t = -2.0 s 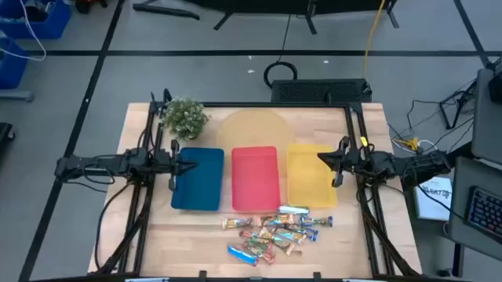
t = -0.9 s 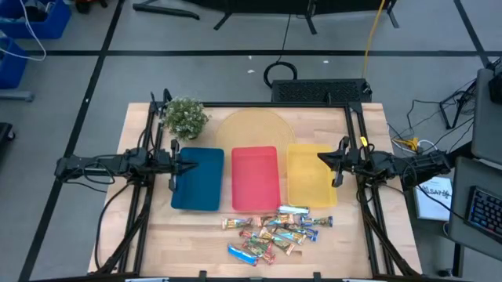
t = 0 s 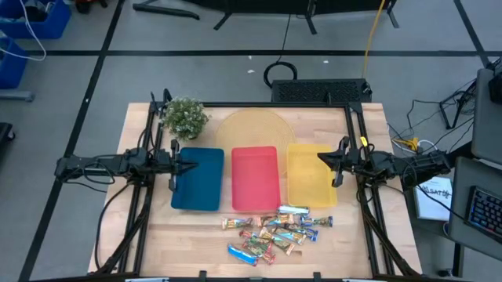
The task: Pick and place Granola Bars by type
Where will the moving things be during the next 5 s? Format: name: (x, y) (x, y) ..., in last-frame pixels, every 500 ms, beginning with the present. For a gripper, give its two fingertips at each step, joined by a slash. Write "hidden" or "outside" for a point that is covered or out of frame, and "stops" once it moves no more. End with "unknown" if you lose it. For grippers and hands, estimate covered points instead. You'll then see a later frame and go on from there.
robot's right gripper: (316, 157)/(316, 157) (316, 157)/(316, 157) (316, 157)/(316, 157) (316, 157)/(316, 157) (316, 157)/(316, 157) (316, 156)/(316, 156) (316, 155)/(316, 155) (316, 158)/(316, 158) (306, 150)/(306, 150) (314, 171)/(315, 170) (317, 206)/(318, 195)

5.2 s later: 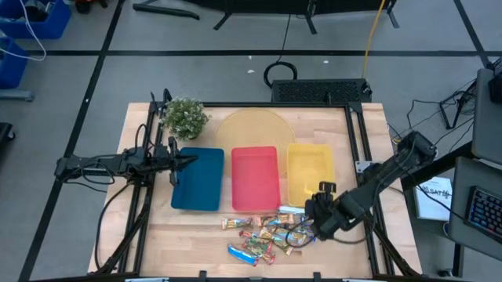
dark blue granola bar: (317, 222) (317, 222) (317, 222) (316, 222) (316, 222) (313, 223) (310, 223) (301, 216) (284, 196) (267, 176) (257, 164)
robot's right gripper: (316, 215)/(317, 204) (319, 224)/(320, 213) (321, 230)/(322, 220) (327, 223)/(328, 213) (321, 234)/(321, 227) (319, 232)/(319, 227) (322, 231)/(322, 229) (288, 210)/(288, 209) (260, 178)/(261, 178) (246, 176)/(247, 176) (252, 166)/(253, 166)

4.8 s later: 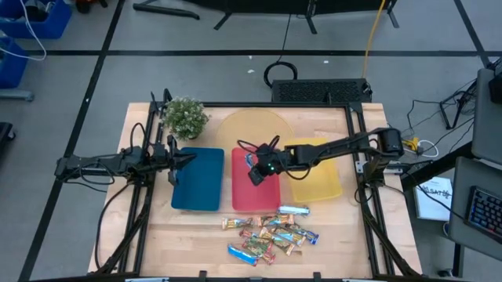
robot's right gripper: (251, 168)/(252, 168) (253, 169)/(253, 168) (254, 172)/(255, 172) (252, 176)/(255, 174) (251, 173)/(255, 167) (290, 182)/(291, 174) (292, 231)/(292, 222) (307, 240)/(309, 231) (306, 235)/(308, 228) (301, 240)/(303, 233) (306, 237)/(307, 234)

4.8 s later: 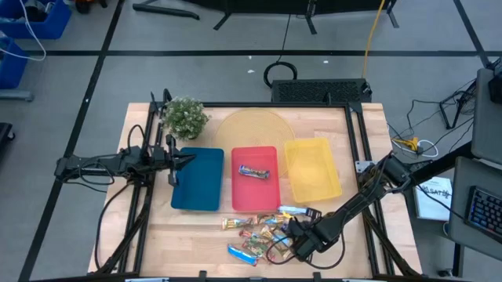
dark blue granola bar: (298, 230) (298, 222) (267, 178) (260, 184) (260, 187) stops
robot's right gripper: (306, 236)/(307, 233) (299, 228)/(300, 226) (274, 185)/(274, 183) (263, 188)/(263, 186) (262, 190)/(262, 188) (261, 191)/(261, 186) (269, 187)/(269, 182) (296, 182)/(296, 182) (301, 172)/(301, 172) (306, 164)/(306, 164) (310, 152)/(310, 152)

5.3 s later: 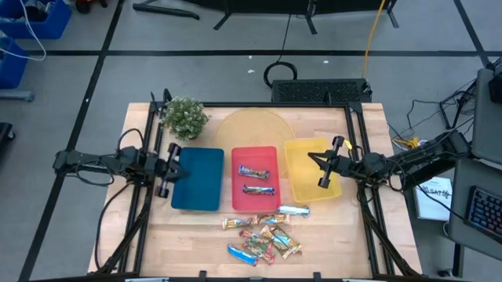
gold and white granola bar: (238, 223) (238, 223) (238, 223) (238, 223) (238, 223) (238, 223) (239, 223) (240, 223) (240, 227) (229, 219) (211, 190)
robot's left gripper: (192, 173)/(191, 174) (206, 168)/(206, 169) (222, 185)/(222, 186) (232, 213)/(232, 217) (233, 212)/(231, 226) (235, 216)/(233, 230) (237, 221)/(234, 235) (237, 222)/(235, 234) (236, 228)/(234, 233) (227, 223)/(227, 227) (207, 189)/(207, 192)

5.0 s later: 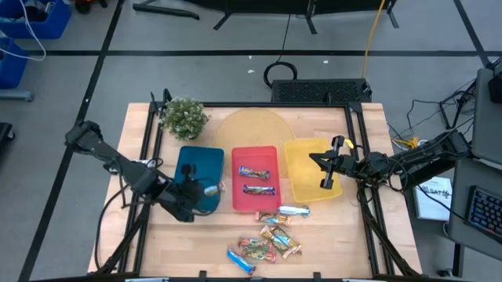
gold and white granola bar: (211, 190) (202, 176) (202, 171) stops
robot's left gripper: (207, 189)/(207, 192) (197, 175)/(197, 178) (198, 169)/(198, 172) (201, 168)/(201, 171) (201, 165)/(200, 168) (200, 169)/(200, 173) (201, 164)/(201, 175) (214, 170)/(214, 174) (214, 188)/(214, 188) (199, 189)/(199, 189) (203, 185)/(203, 185)

